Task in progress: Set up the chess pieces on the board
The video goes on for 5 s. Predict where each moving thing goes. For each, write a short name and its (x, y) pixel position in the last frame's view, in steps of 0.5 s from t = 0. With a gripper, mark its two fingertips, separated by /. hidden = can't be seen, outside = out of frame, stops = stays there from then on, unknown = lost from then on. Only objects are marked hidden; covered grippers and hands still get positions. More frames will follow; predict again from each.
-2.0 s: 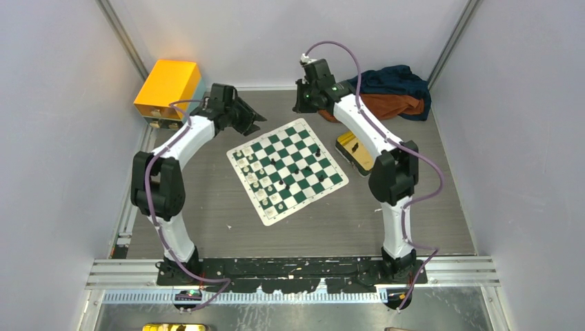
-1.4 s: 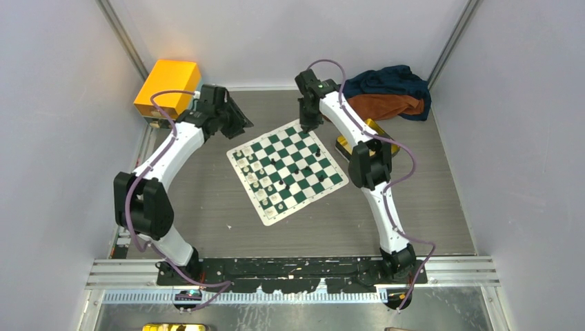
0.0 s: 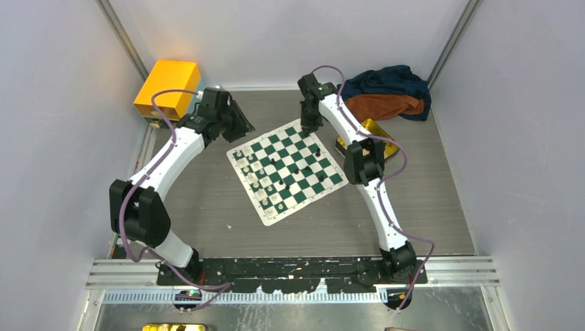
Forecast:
left gripper: (254, 129)/(245, 136) (255, 131)/(246, 138) (256, 132)/(247, 138) (257, 131)/(247, 137) (256, 129)/(247, 135) (252, 157)/(244, 163) (247, 176)/(241, 182) (249, 183)/(243, 189) (253, 184)/(247, 189) stops
right gripper: (303, 133)/(308, 133) (303, 133)/(308, 133) (302, 133)/(309, 133) (303, 131)/(310, 132) (307, 128)/(314, 129) (326, 148)/(332, 150) (329, 163)/(335, 165) (325, 160)/(332, 162) (323, 162)/(329, 164) stops

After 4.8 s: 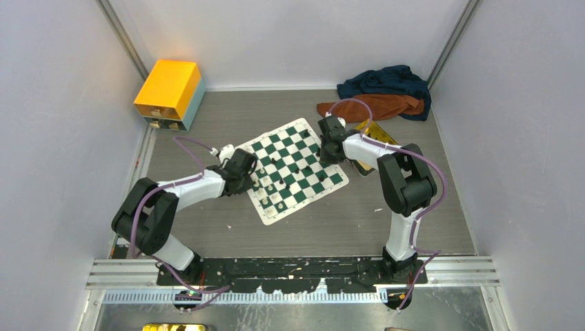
green and white chessboard mat: (287, 170) (285, 171) (283, 172) (283, 174) (284, 175) (287, 176) (290, 178) (293, 179) stops
black chess piece: (306, 133) (304, 133) (303, 134) (305, 137) (308, 138) (312, 141) (318, 145) (321, 148) (323, 149) hidden hidden
black chess pawn: (299, 171) (297, 173) (295, 173) (294, 176) (294, 177) (296, 180) (298, 183) (300, 184) stops
left gripper: (253, 185)/(250, 187) (251, 187)/(248, 190) (246, 191)/(243, 194) (241, 194)/(238, 197) (239, 196)/(236, 198) (239, 195)/(236, 198) (239, 194)/(236, 197) (239, 194)/(236, 197) (241, 188)/(237, 193) (246, 175)/(240, 181) (250, 170)/(241, 177)
right gripper: (322, 164)/(324, 165) (322, 164)/(324, 165) (322, 165)/(324, 166) (322, 168)/(325, 169) (323, 170)/(325, 171) (325, 173)/(328, 174) (329, 179)/(331, 180) (331, 184)/(334, 185) (334, 186)/(339, 187) (323, 165)/(331, 166) (292, 161)/(300, 161)

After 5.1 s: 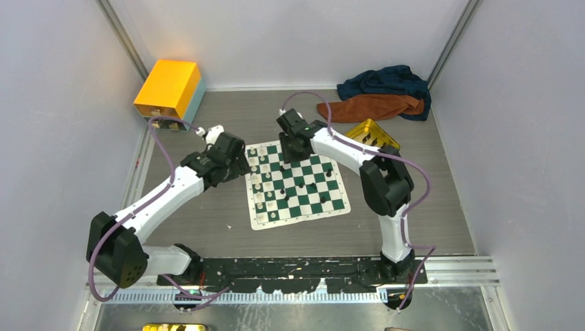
black chess piece: (282, 168) (282, 168) (282, 168) (282, 168) (283, 167) (293, 147) (313, 136) (320, 139) stops
right gripper: (284, 162)/(292, 162) (278, 163)/(286, 163) (277, 166)/(285, 165) (279, 166)/(286, 165) (280, 166)/(286, 165) (290, 146)/(295, 145) (310, 135)/(316, 134) (317, 138)/(323, 137) stops

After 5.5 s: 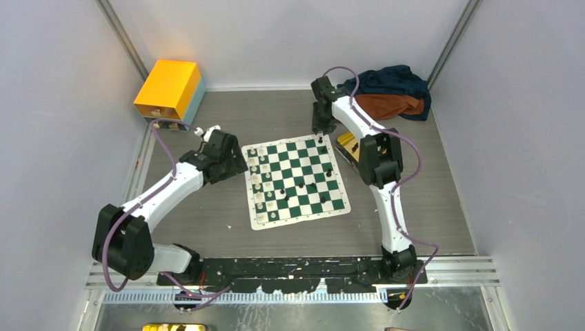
black chess pawn: (302, 186) (302, 186) (302, 186) (302, 186) (302, 186) (302, 186) (302, 186) (302, 186) (302, 184) (305, 171) (310, 153)
right gripper: (316, 133)/(324, 133) (310, 147)/(318, 147) (304, 161)/(312, 161) (298, 174)/(306, 174) (298, 178)/(306, 177) (297, 181)/(305, 180) (297, 184)/(304, 183) (298, 185)/(304, 184) (299, 183)/(304, 182) (302, 169)/(308, 168) (307, 151)/(313, 150)

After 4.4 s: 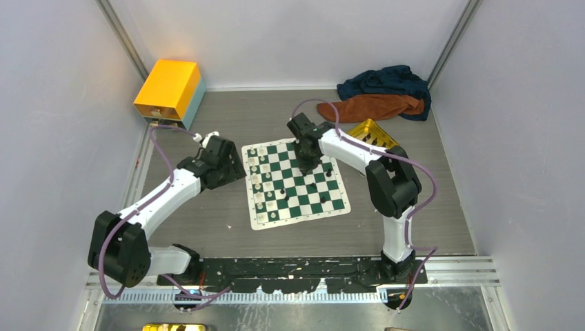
black chess pawn: (304, 174) (310, 154) (310, 147) (310, 143) (311, 142) (311, 142) (311, 142) hidden hidden (311, 142) hidden
right gripper: (302, 172)/(307, 171) (307, 152)/(313, 151) (307, 145)/(313, 144) (308, 142)/(313, 141) (308, 141)/(314, 141) (307, 140)/(314, 140) (306, 132)/(314, 132) (309, 156)/(318, 155) (314, 181)/(322, 180) (316, 195)/(323, 193) (310, 193)/(318, 191)

